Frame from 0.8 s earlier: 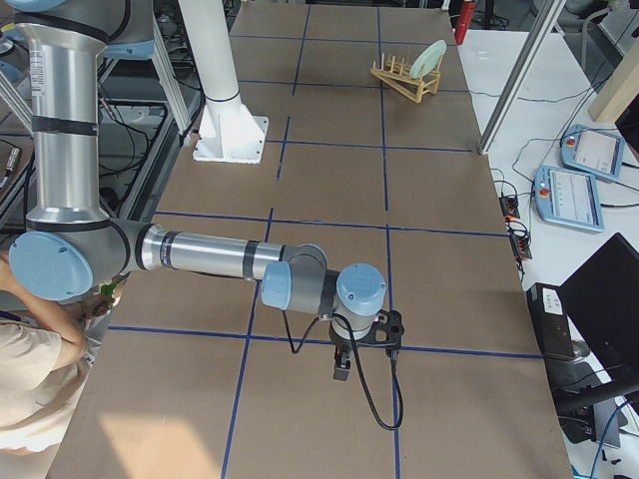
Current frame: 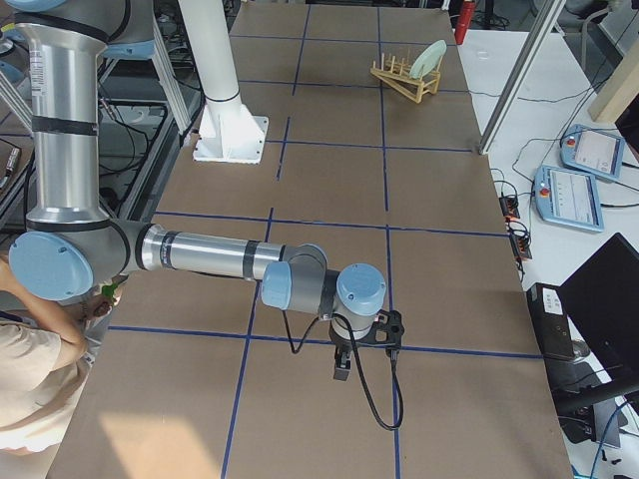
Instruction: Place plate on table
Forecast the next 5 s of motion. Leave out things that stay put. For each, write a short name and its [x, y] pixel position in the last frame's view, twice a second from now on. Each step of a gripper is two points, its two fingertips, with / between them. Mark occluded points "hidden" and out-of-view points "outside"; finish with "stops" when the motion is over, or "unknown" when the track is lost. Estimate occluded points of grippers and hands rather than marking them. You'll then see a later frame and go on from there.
pale green plate: [428, 60] [428, 60] [428, 60] [428, 60] [428, 60] [428, 60] [429, 58] [433, 44] [422, 50] [405, 64] [384, 78]
right gripper: outside outside outside outside outside [430, 44]/[445, 34] [436, 43]/[446, 38] [443, 25]/[448, 23] [434, 35]/[437, 35] [421, 54]/[423, 56] [401, 73]/[403, 76]

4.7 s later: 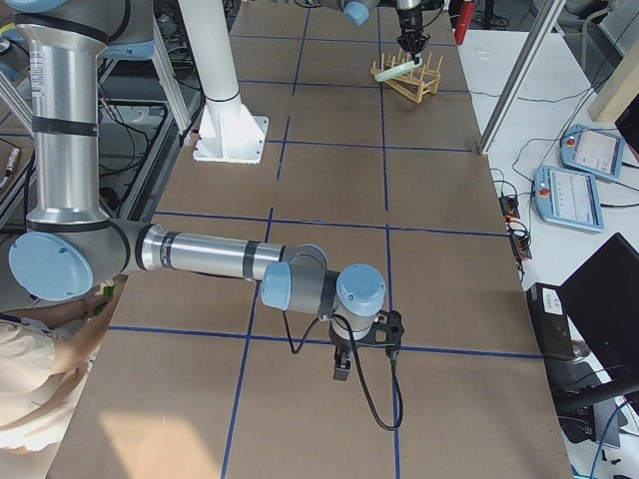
pale green plate: [398, 70] [374, 83] [350, 95] [333, 105] [331, 108] stops
right gripper: [415, 61]/[417, 64] [392, 81]/[394, 84] [368, 102]/[370, 105] [353, 114]/[355, 116] [355, 108]/[359, 106] [356, 105]/[360, 101] outside outside outside outside outside

